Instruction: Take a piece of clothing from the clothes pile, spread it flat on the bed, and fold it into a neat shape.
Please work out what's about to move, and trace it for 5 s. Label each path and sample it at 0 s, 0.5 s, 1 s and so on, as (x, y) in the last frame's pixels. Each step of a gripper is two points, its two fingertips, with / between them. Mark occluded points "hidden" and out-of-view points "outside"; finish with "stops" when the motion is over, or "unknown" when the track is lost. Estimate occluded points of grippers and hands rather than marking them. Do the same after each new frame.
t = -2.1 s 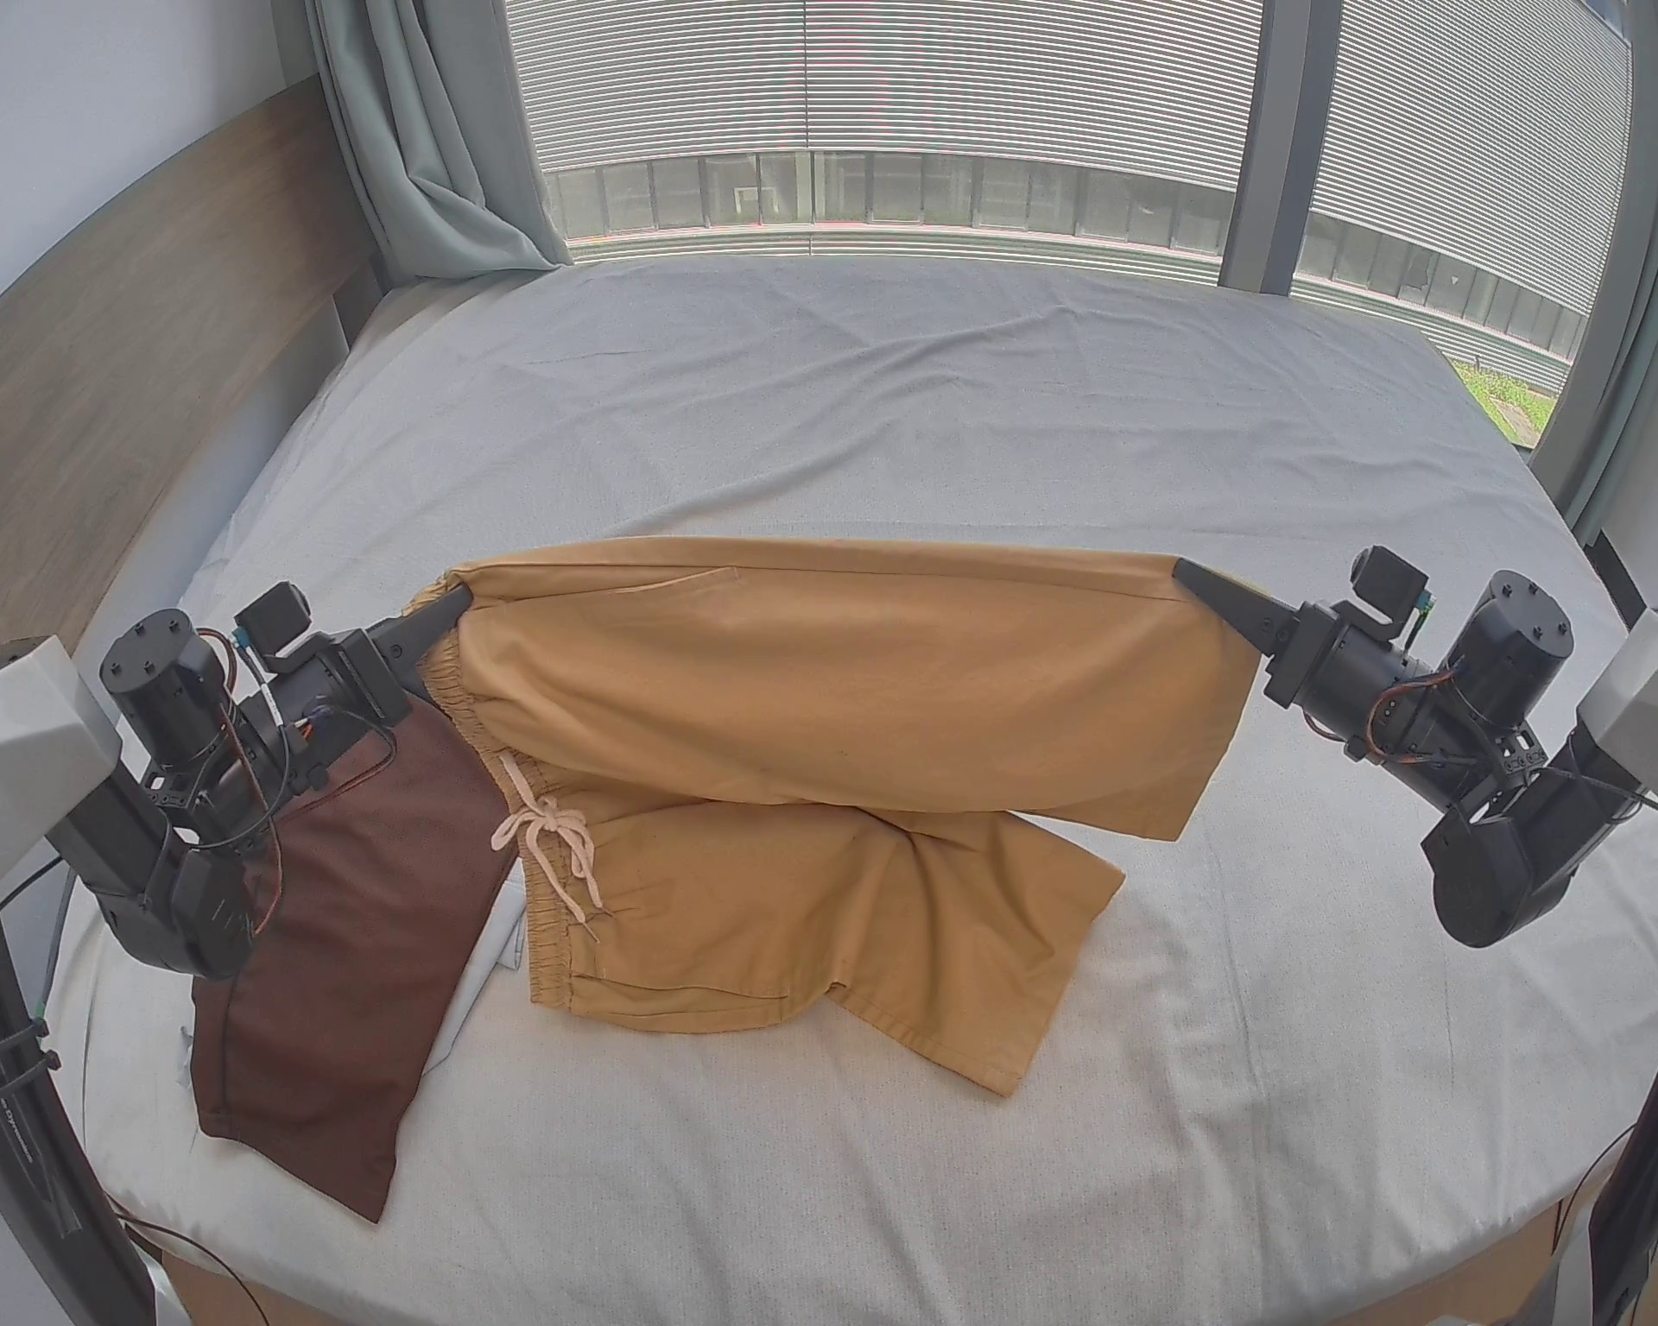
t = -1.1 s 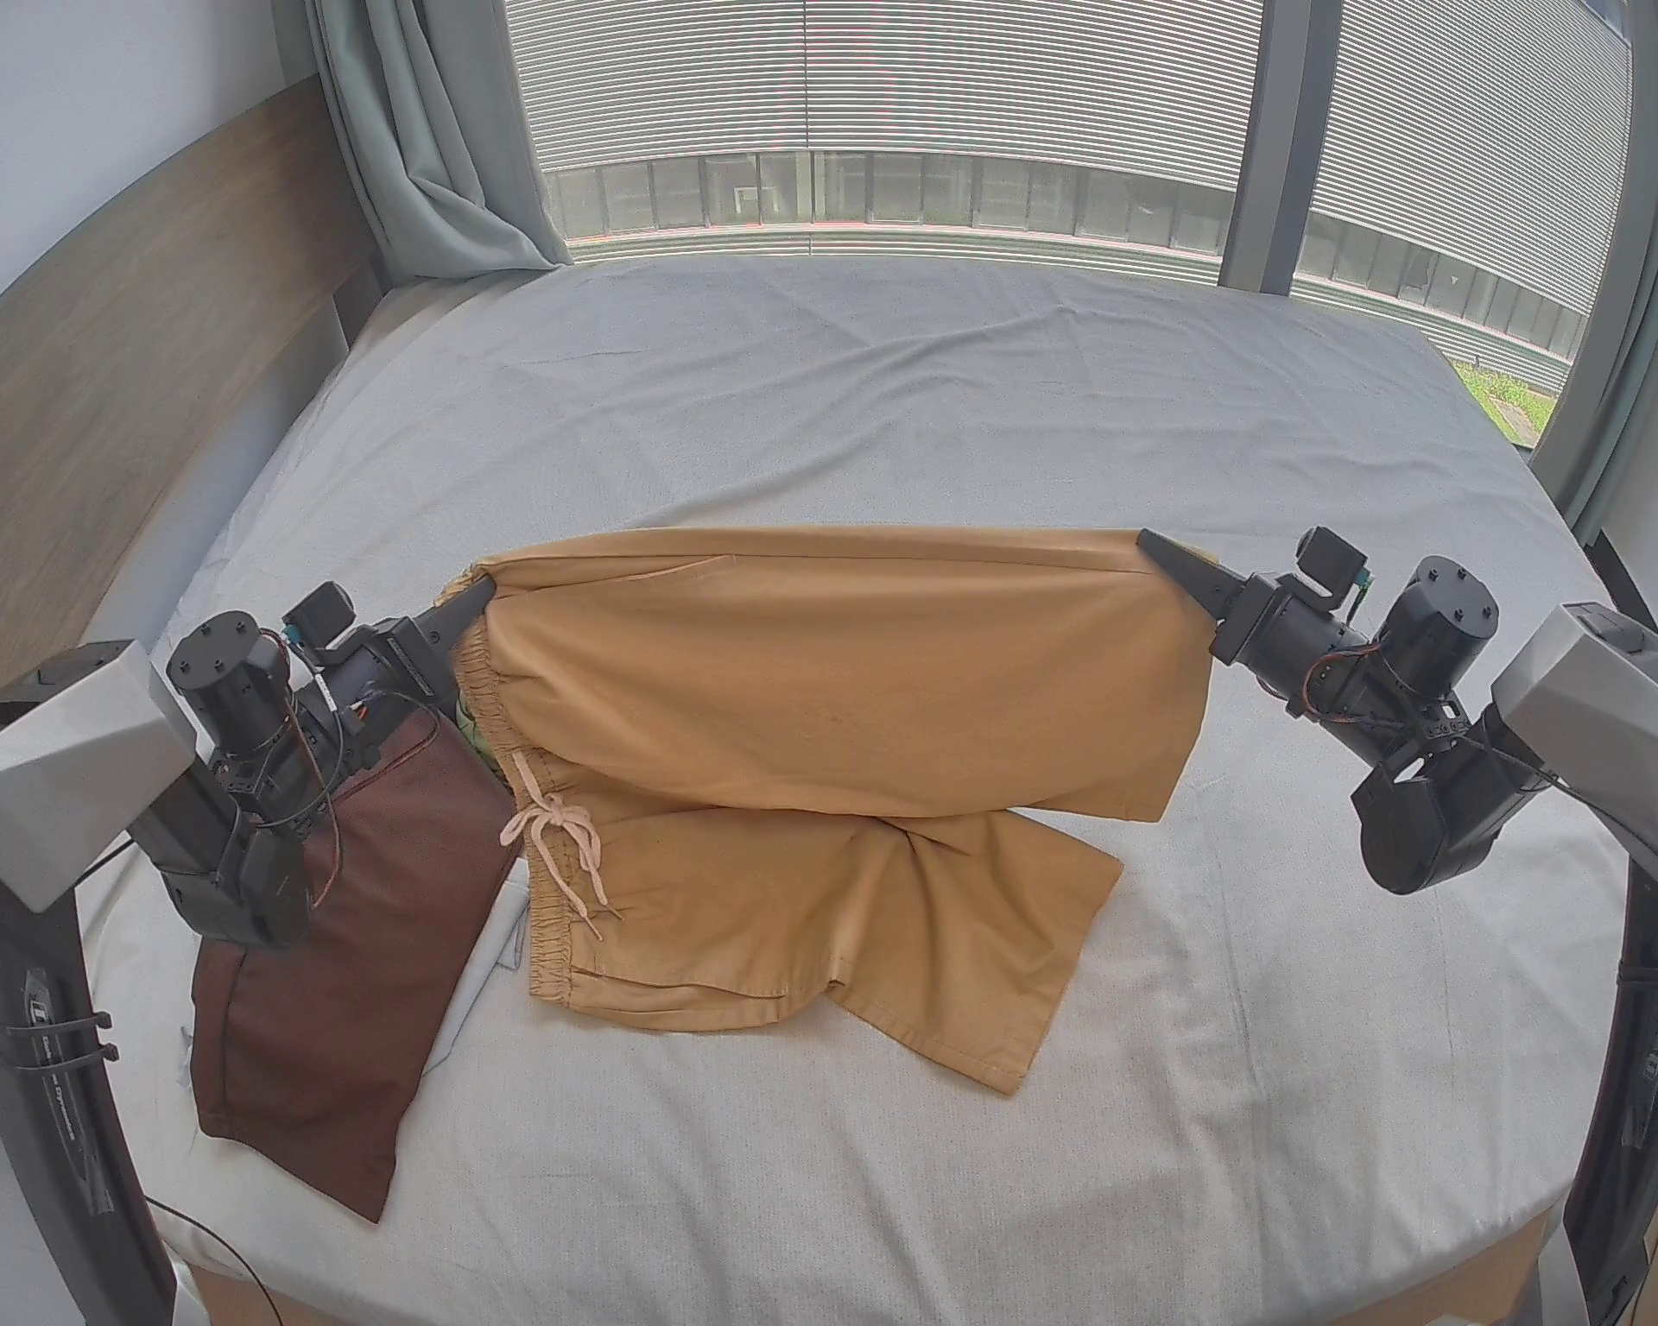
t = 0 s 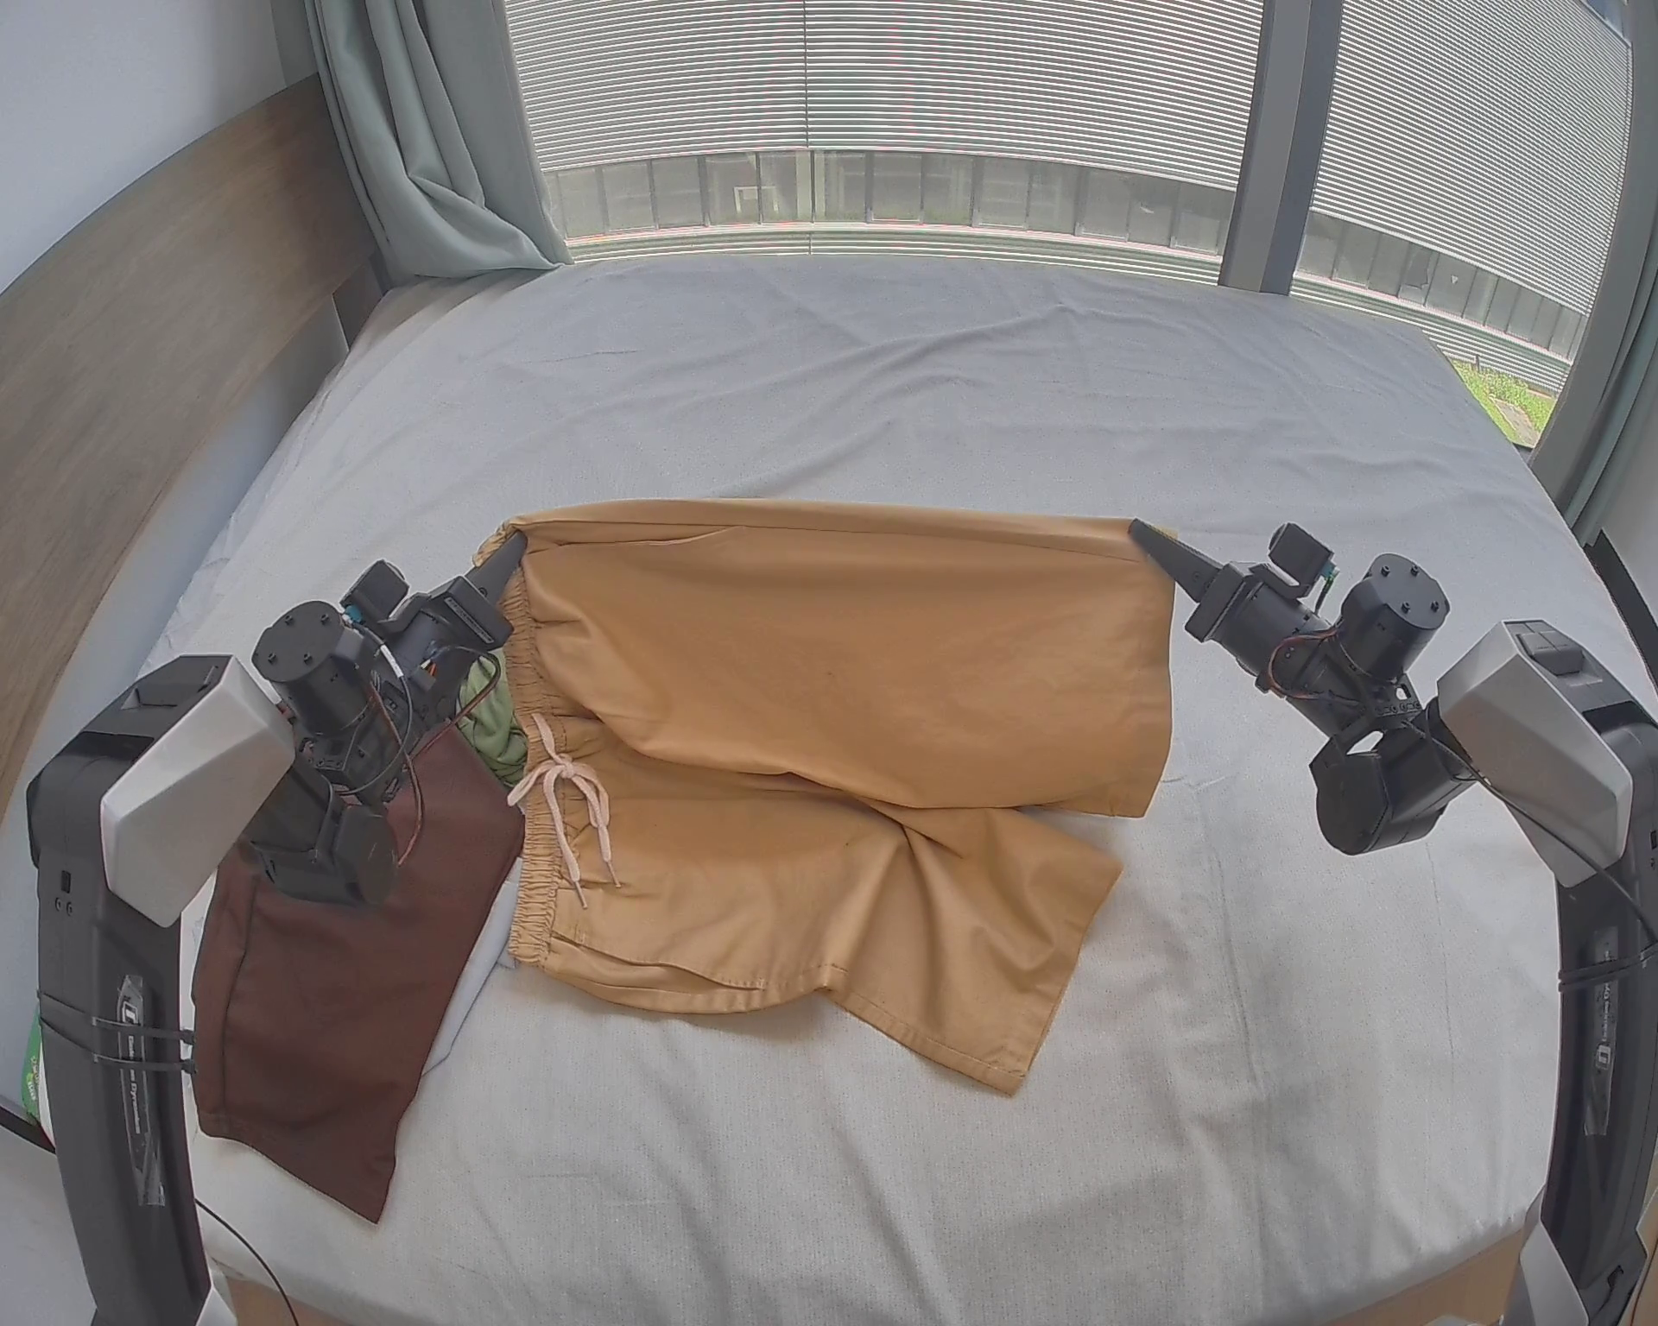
tan drawstring shorts: (824, 754) (824, 751) (821, 751) (817, 753) (813, 770) (812, 786) stops
robot's left gripper: (514, 545)/(517, 543) (525, 534)/(528, 532) (530, 532)/(533, 530) (529, 532)/(542, 524) (537, 575)/(584, 534) (519, 611)/(566, 567) (489, 659)/(532, 617) (443, 655)/(472, 618) (432, 679)/(448, 657) (429, 712)/(458, 757) (445, 750)/(485, 833)
robot's right gripper: (1141, 524)/(1143, 525) (1126, 510)/(1128, 510) (1112, 503)/(1114, 503) (1103, 501)/(1108, 501) (1076, 525)/(1124, 531) (1072, 583)/(1123, 590) (1096, 619)/(1147, 616) (1112, 686)/(1160, 676) (1124, 716)/(1169, 698) (1117, 744)/(1165, 724) (1100, 787)/(1150, 769)

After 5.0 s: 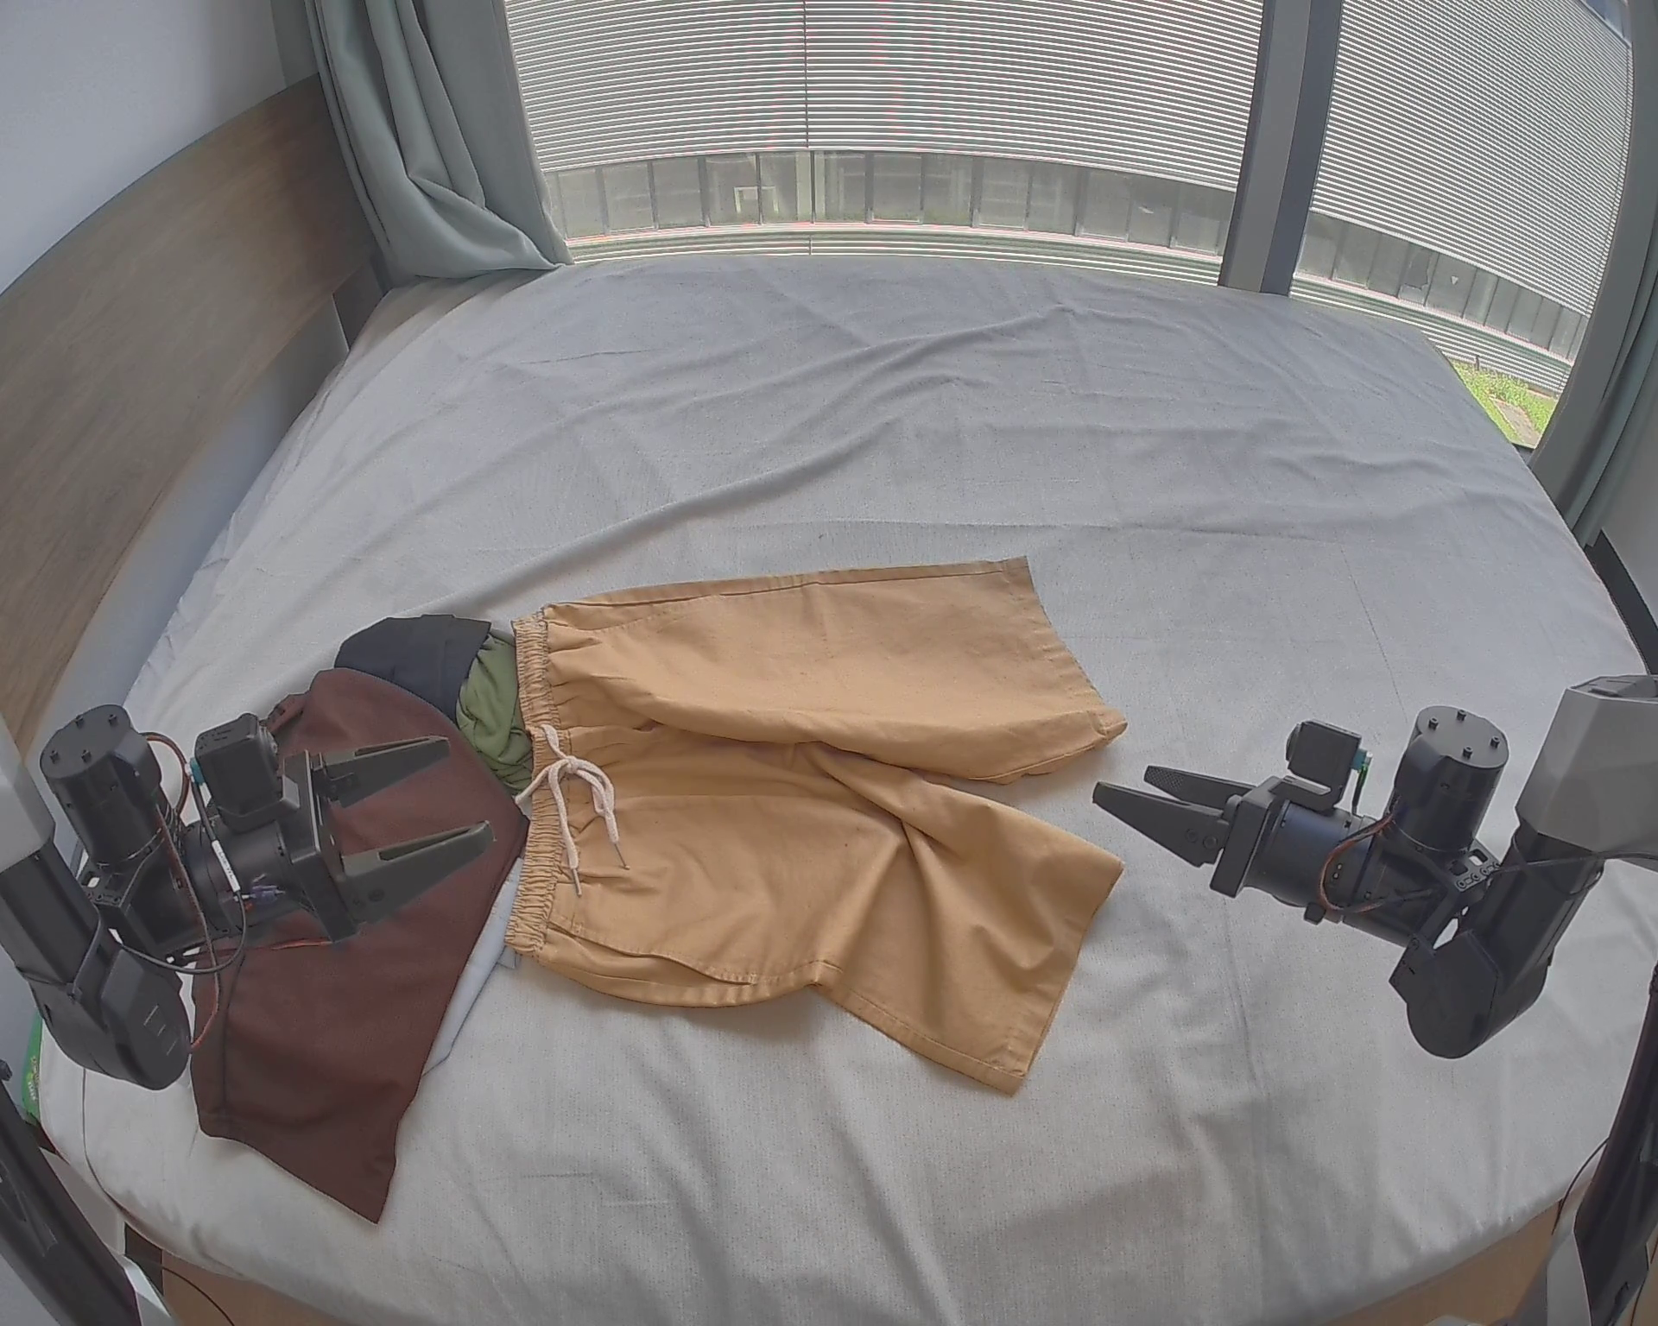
robot's left gripper: (445, 750)/(485, 833) (459, 776)/(499, 852) (460, 777)/(500, 852) (461, 777)/(500, 852) (466, 781)/(506, 856) stops
robot's right gripper: (1100, 787)/(1150, 769) (1082, 846)/(1135, 832) (1072, 896)/(1126, 885) (1059, 910)/(1113, 901) (1043, 897)/(1098, 893) (1029, 849)/(1086, 854) (1037, 836)/(1092, 844) (1051, 870)/(1106, 881) (1045, 827)/(1094, 849) (1066, 814)/(1090, 825) (1096, 778)/(1098, 779)

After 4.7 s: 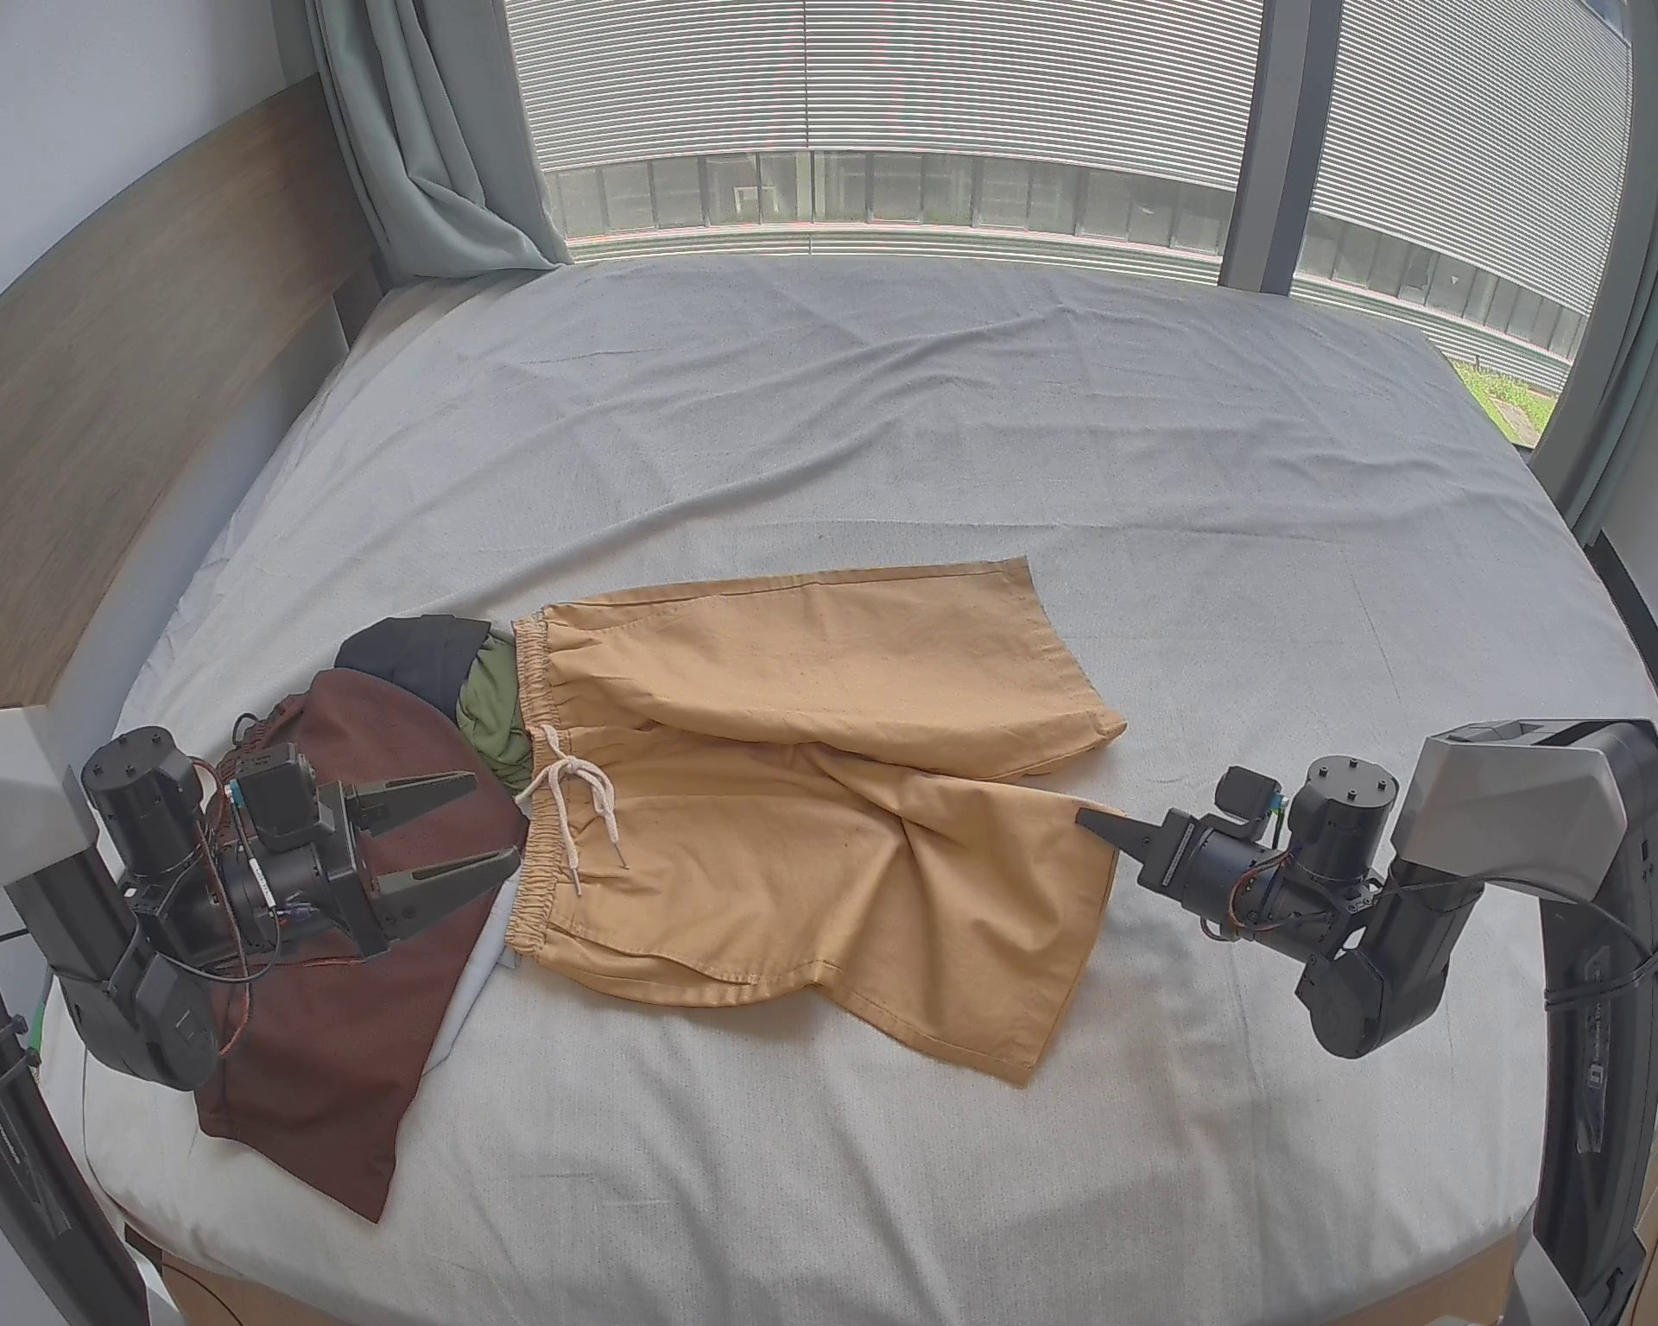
robot's left gripper: (472, 784)/(512, 858) (472, 784)/(512, 857) (473, 785)/(514, 857) (484, 797)/(523, 867) (485, 814)/(524, 880) (492, 853)/(531, 912) (492, 889)/(533, 910) (491, 905)/(542, 913) (502, 922)/(551, 921) (520, 932)/(567, 922) (525, 930)/(576, 920)
robot's right gripper: (1082, 810)/(1084, 812) (1101, 754)/(1103, 756) (1095, 739)/(1098, 741) (1067, 772)/(1127, 778) (1069, 846)/(1137, 831) (1052, 882)/(1120, 856) stops

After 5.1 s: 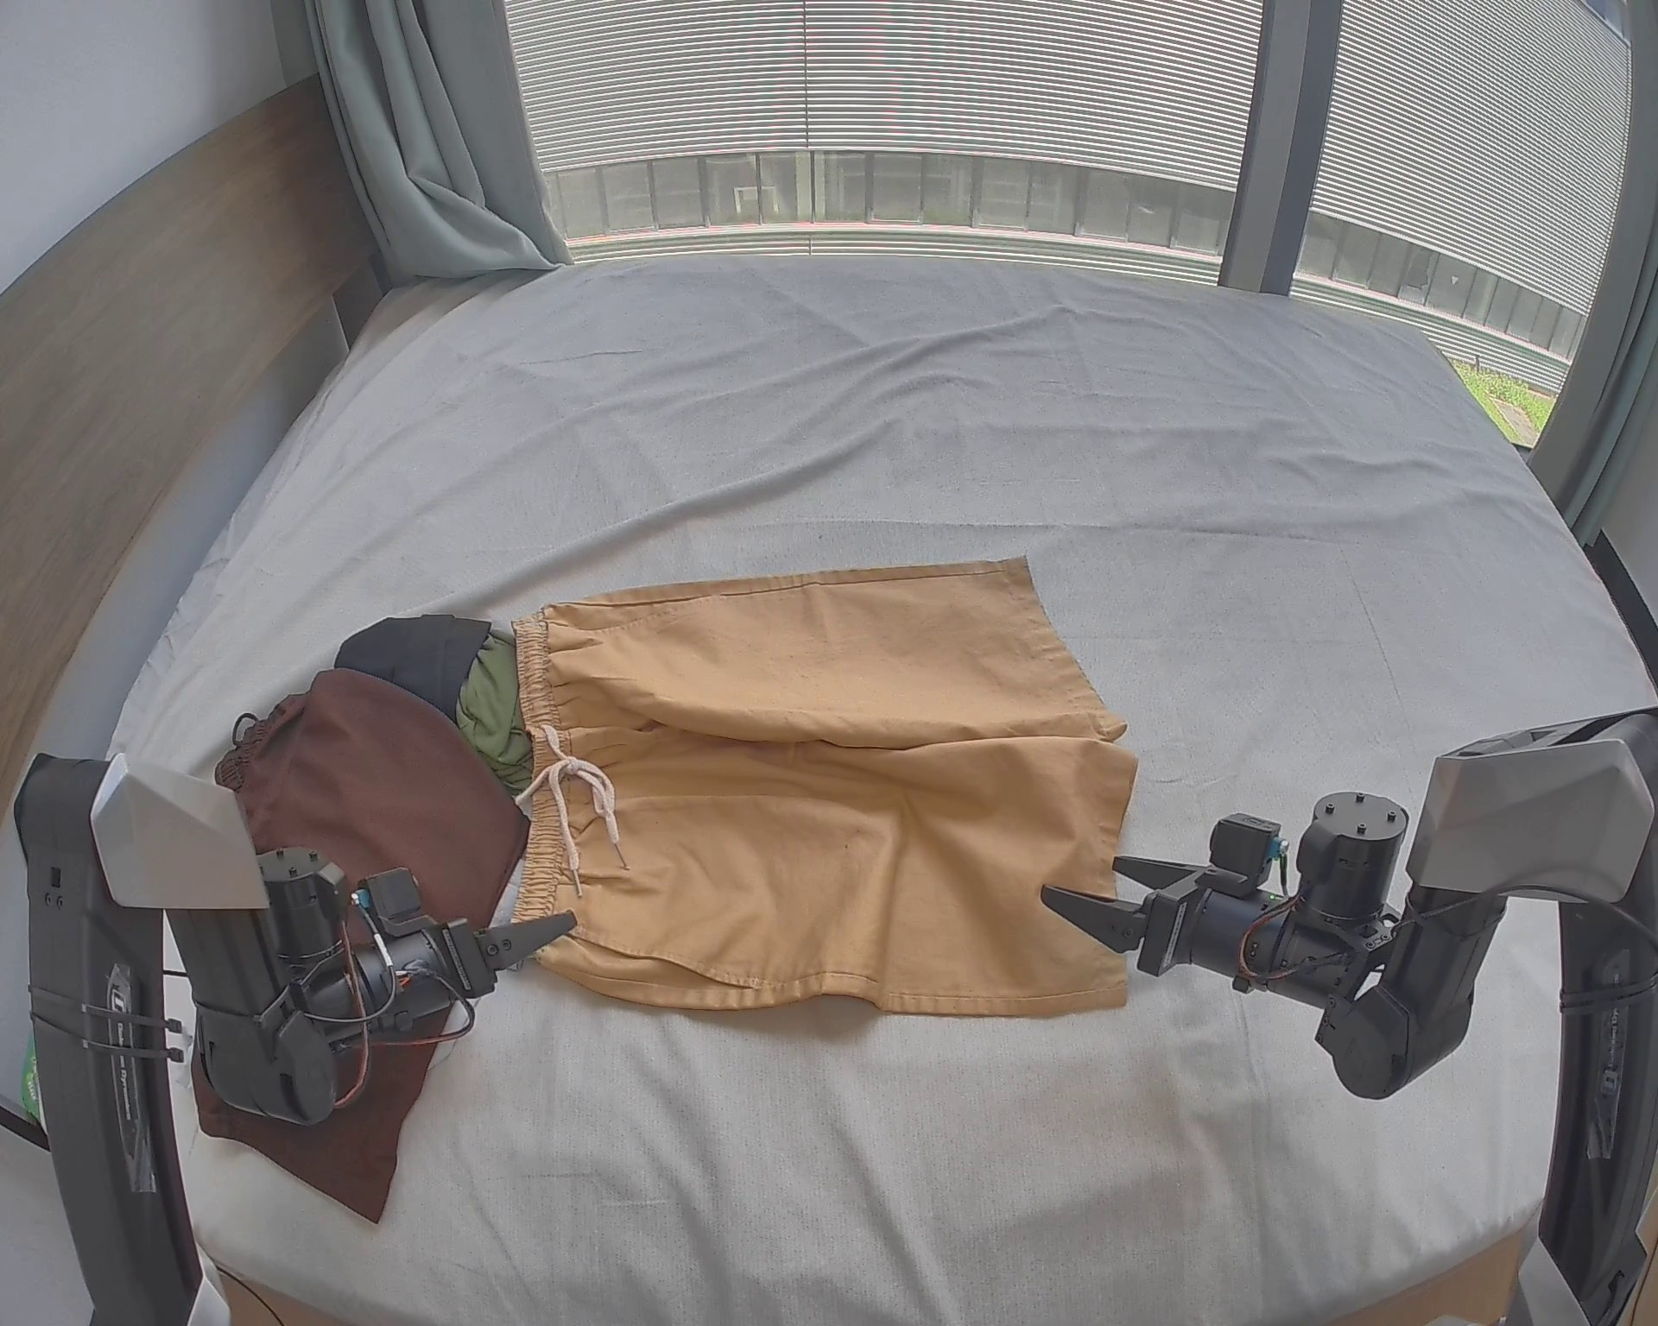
tan drawstring shorts: (824, 787) (824, 787) (824, 787) (824, 787) (824, 787) (824, 787) (824, 787) (824, 789) (825, 795) (826, 813) (826, 837)
robot's left gripper: (527, 932)/(572, 922) (549, 934)/(553, 933) (550, 932)/(554, 931) (548, 933)/(552, 932) (547, 931)/(551, 930) (546, 929)/(550, 928) (546, 929)/(550, 928) (545, 926)/(549, 925) (538, 935)/(542, 935) (533, 975)/(537, 976) (511, 1009)/(513, 1011)
robot's right gripper: (1047, 886)/(1117, 858) (1051, 908)/(1121, 879) (1060, 951)/(1130, 923) (1064, 981)/(1133, 956) (1047, 1005)/(1106, 990) (1052, 993)/(1109, 976) (1054, 979)/(1111, 961) (1085, 964)/(1087, 963) (1099, 977)/(1102, 977) (1118, 985)/(1121, 984) (1138, 1021)/(1141, 1019)

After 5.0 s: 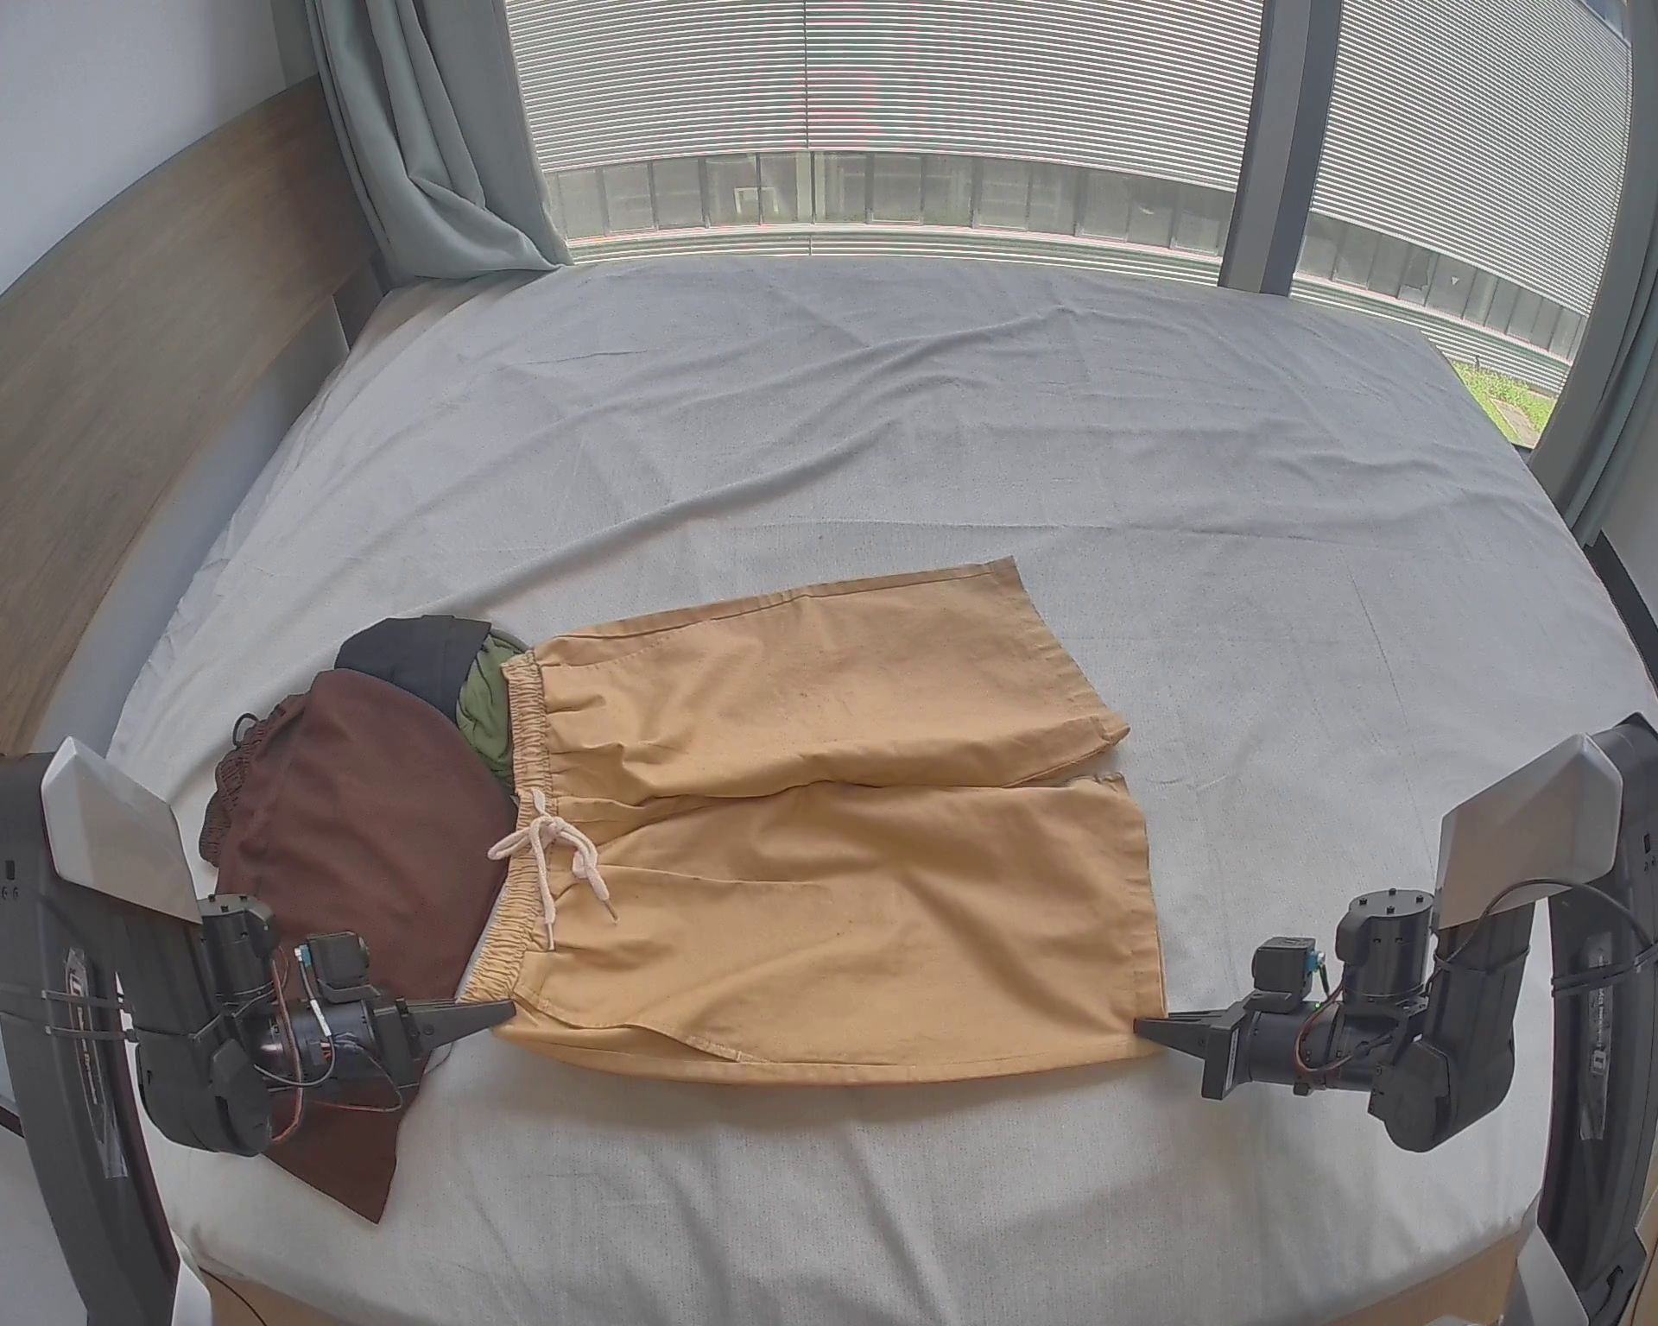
tan drawstring shorts: (826, 837) (826, 848) (826, 853) (826, 855) (827, 856) (829, 866) (833, 890) (832, 904) (829, 896) (821, 881) (819, 870)
robot's left gripper: (511, 1009)/(513, 1011) (510, 1026)/(512, 1029) (518, 1032)/(521, 1035) (522, 1034)/(524, 1037) (522, 1031)/(524, 1034) (519, 1055)/(522, 1057) (520, 1098)/(522, 1102) (520, 1142)/(523, 1147) (530, 1094)/(532, 1098) (533, 1042)/(535, 1045) (529, 1014)/(531, 1017)
robot's right gripper: (1138, 1021)/(1141, 1019) (1150, 1049)/(1153, 1047) (1136, 1054)/(1160, 1037) (1101, 1078)/(1161, 1038) (1126, 1063)/(1130, 1060) (1136, 1082)/(1139, 1079) (1147, 1108)/(1150, 1105) (1152, 1112)/(1155, 1109) (1143, 1042)/(1146, 1039) (1142, 984)/(1145, 982) (1143, 946)/(1146, 943)

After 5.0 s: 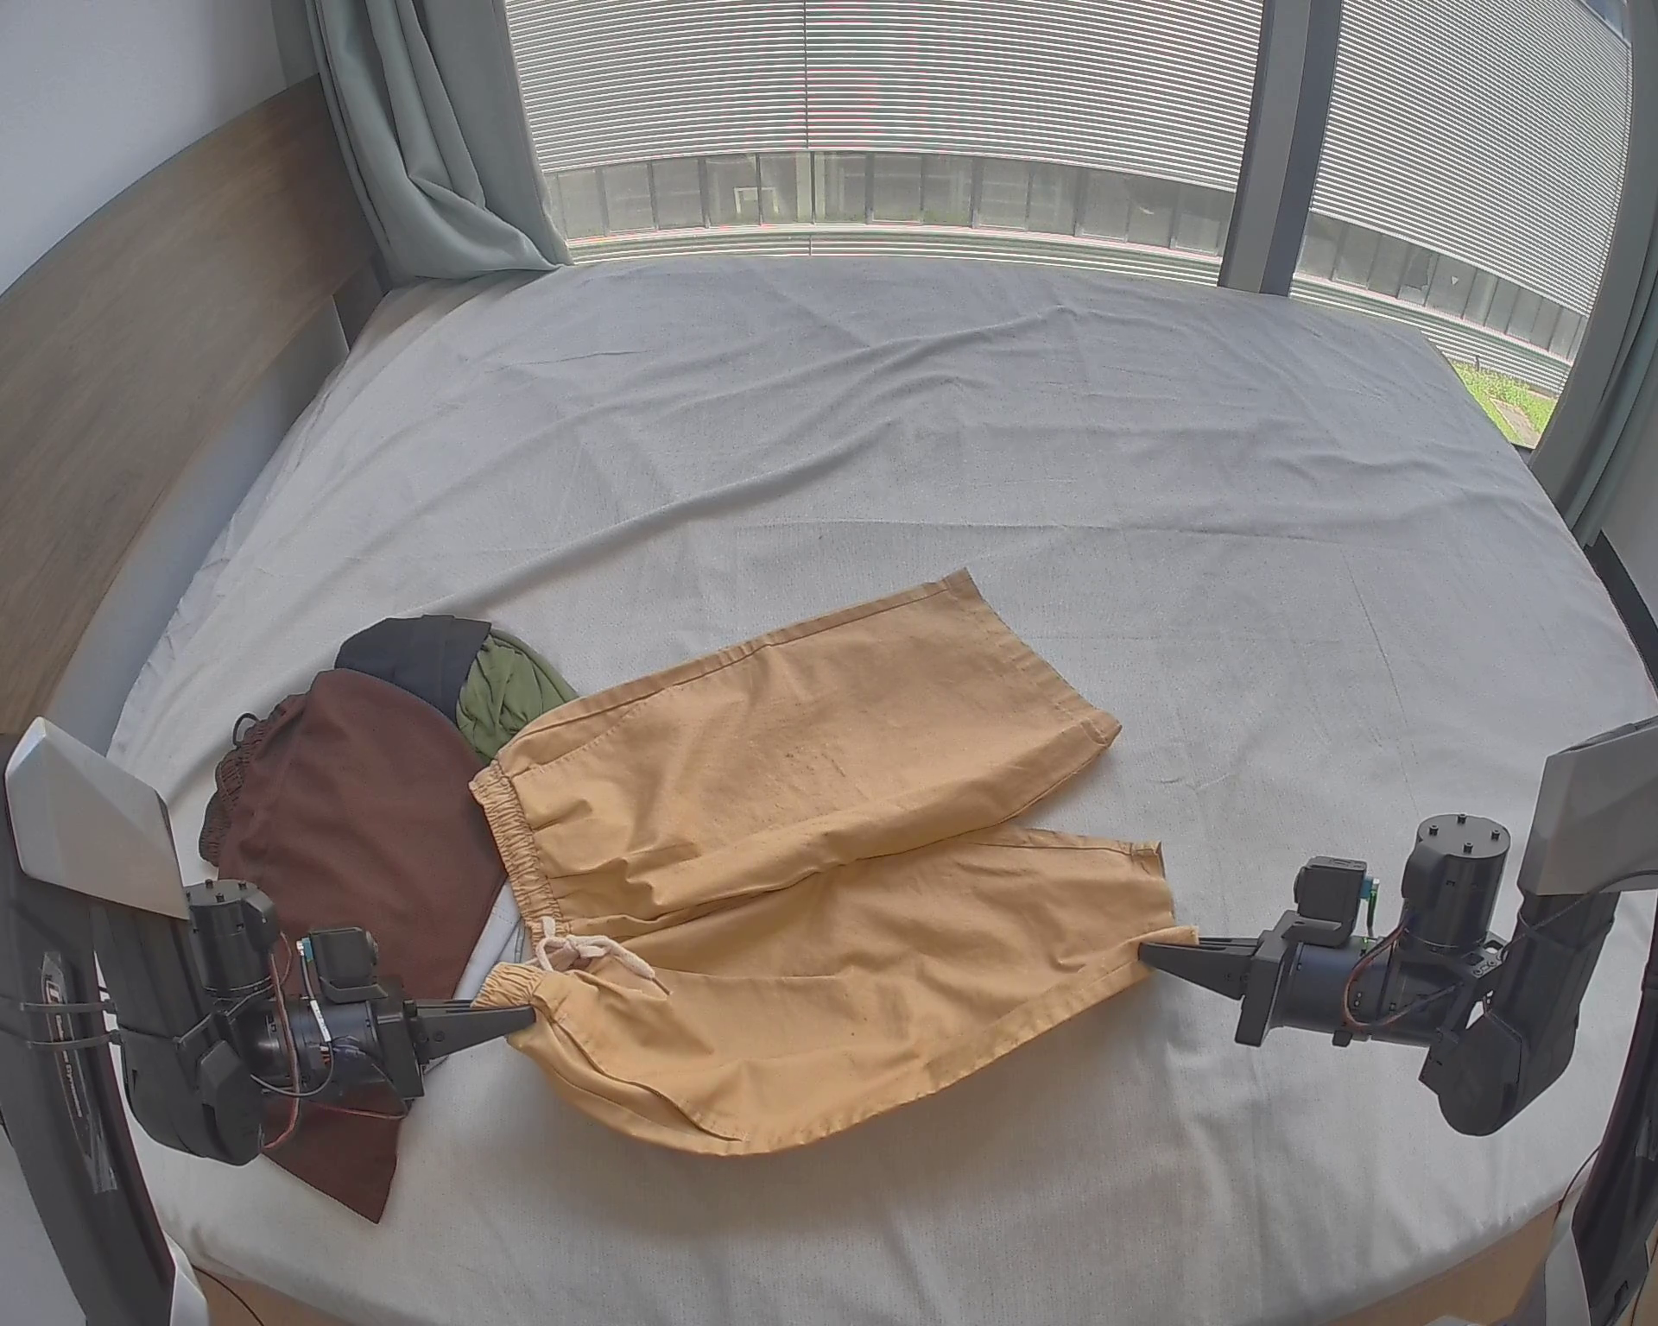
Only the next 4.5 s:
tan drawstring shorts: (819, 870) (816, 860) (815, 847) (813, 834) (816, 817) (816, 807) (816, 790) (819, 780) (821, 772) (819, 761)
robot's left gripper: (529, 1014)/(531, 1017) (526, 989)/(528, 992) (523, 956)/(525, 958) (522, 938)/(525, 940) (520, 917)/(523, 919) (514, 903)/(516, 904) (504, 883)/(507, 884) (485, 853)/(488, 853) (482, 841)/(485, 841) (476, 827)/(479, 827)
robot's right gripper: (1143, 946)/(1146, 943) (1150, 912)/(1153, 910) (1153, 887)/(1156, 885) (1162, 843)/(1165, 841) (1164, 789)/(1166, 788) (1161, 760)/(1164, 759) (1165, 695)/(1167, 694) (1158, 655)/(1161, 655) (1151, 626)/(1153, 625) (1135, 567)/(1138, 567)

